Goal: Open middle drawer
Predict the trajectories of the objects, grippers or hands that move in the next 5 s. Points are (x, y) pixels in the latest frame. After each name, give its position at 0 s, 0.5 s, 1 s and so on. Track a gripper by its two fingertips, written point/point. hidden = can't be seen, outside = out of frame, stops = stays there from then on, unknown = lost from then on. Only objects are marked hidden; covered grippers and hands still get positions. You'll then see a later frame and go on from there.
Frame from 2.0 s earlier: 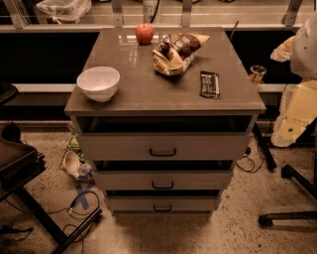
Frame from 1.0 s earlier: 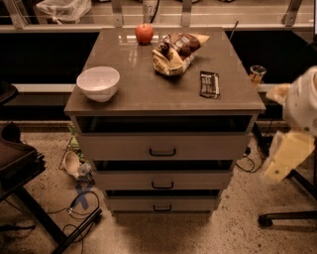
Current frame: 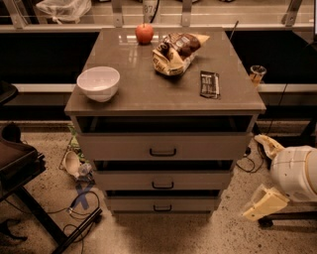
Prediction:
robot gripper: (255, 137)/(245, 215) (252, 141)/(241, 218) (240, 150)/(231, 223) (233, 157)/(224, 224) (225, 164)/(218, 225) (217, 167)/(210, 224) (208, 165)/(202, 219) (203, 162)/(199, 212) (200, 161)/(198, 210) (195, 166)/(193, 208) (189, 169)/(188, 198)

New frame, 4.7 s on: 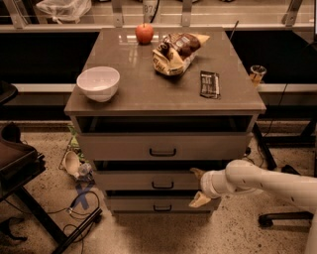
robot gripper: (191, 169)/(190, 205) (188, 169)/(187, 195) (189, 177)/(188, 192) (191, 187)/(191, 194) (191, 191)/(191, 196) (192, 179)/(192, 200) (195, 166)/(196, 207) (193, 161)/(196, 209) (190, 161)/(192, 209) (187, 166)/(188, 197) (187, 175)/(187, 193)

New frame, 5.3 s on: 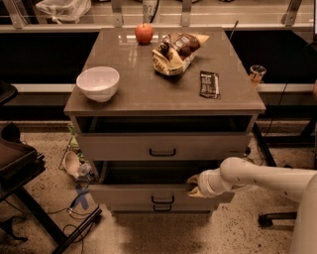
grey drawer with black handle: (162, 185) (162, 186) (162, 187) (162, 190) (162, 191) (162, 194) (162, 196) stops
robot gripper: (187, 182)/(187, 193) (189, 186)/(190, 196) (190, 188)/(191, 198) (194, 194)/(195, 204) (196, 196)/(197, 207) (198, 204)/(198, 215) (199, 208)/(200, 219) (195, 211)/(197, 222) (194, 212)/(196, 223) (192, 209)/(198, 228) (189, 198)/(208, 242)

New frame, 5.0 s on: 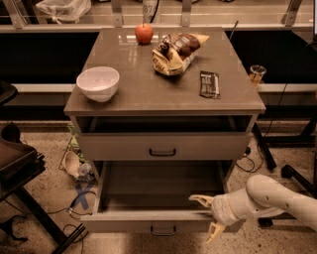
grey drawer with black handle: (162, 198) (162, 198) (162, 198) (162, 198) (162, 198) (162, 198) (162, 198) (163, 200) (163, 203) (163, 205) (163, 208)
robot gripper: (189, 198)/(208, 242) (195, 189)/(214, 238) (203, 188)/(210, 210) (207, 188)/(210, 197) (206, 189)/(208, 194) (195, 187)/(197, 192) (188, 188)/(190, 192) (191, 197)/(193, 202) (193, 207)/(195, 212) (200, 216)/(203, 221) (206, 221)/(208, 227)

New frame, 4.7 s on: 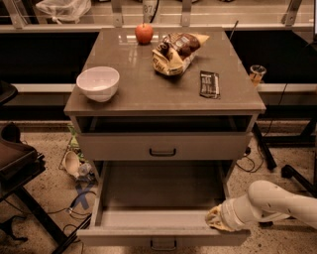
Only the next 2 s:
grey drawer with black handle: (163, 206) (163, 209) (163, 210) (163, 212) (163, 216)
robot gripper: (206, 218)/(208, 224) (206, 222)/(208, 228) (205, 223)/(208, 231) (204, 217)/(209, 237) (203, 200)/(215, 250)

